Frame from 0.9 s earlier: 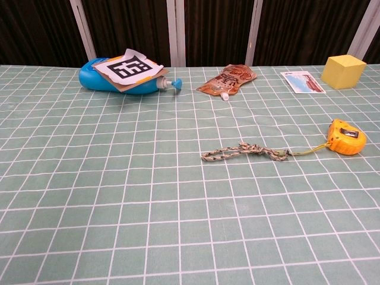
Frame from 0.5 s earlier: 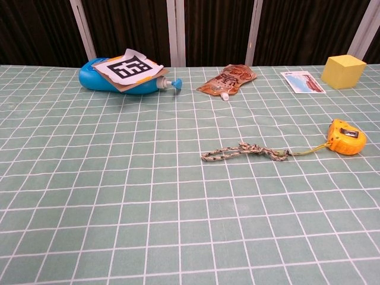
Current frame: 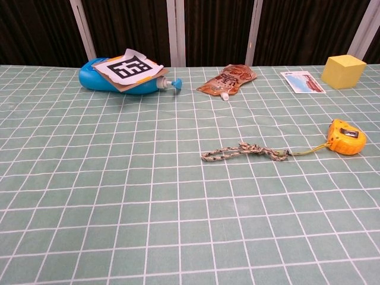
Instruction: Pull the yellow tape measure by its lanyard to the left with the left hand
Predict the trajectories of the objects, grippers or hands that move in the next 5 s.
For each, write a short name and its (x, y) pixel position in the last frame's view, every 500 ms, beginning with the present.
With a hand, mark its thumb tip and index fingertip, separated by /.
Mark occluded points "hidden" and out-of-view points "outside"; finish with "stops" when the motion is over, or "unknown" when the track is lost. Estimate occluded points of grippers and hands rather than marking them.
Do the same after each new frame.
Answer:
yellow tape measure: (346, 138) (346, 138) (346, 138) (346, 138) (346, 138) (346, 138) (346, 138) (346, 138) (346, 138) (340, 138) (298, 137)
braided rope lanyard: (251, 152) (251, 152) (251, 152) (251, 152) (251, 152) (251, 152) (251, 152) (251, 152) (252, 151) (247, 128) (214, 90)
left robot hand: outside (96, 128)/(119, 100) (141, 141)/(156, 123) (180, 156)/(190, 143) (191, 157)/(198, 148) (201, 161)/(207, 153) (204, 162)/(209, 155) (205, 160)/(208, 156) (206, 152)/(208, 149) (202, 111)/(206, 108) (170, 56)/(176, 50)

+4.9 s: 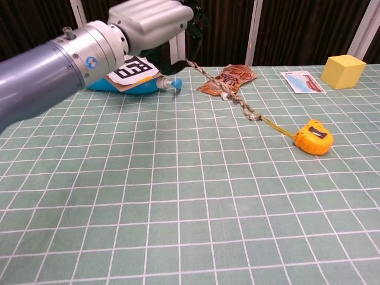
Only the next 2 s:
yellow tape measure: (314, 138) (233, 135) (161, 133) (114, 133) (97, 135)
braided rope lanyard: (230, 95) (152, 68) (74, 58) (21, 70) (7, 112)
left robot hand: (185, 64)/(191, 58) (108, 24)/(113, 19) outside outside outside

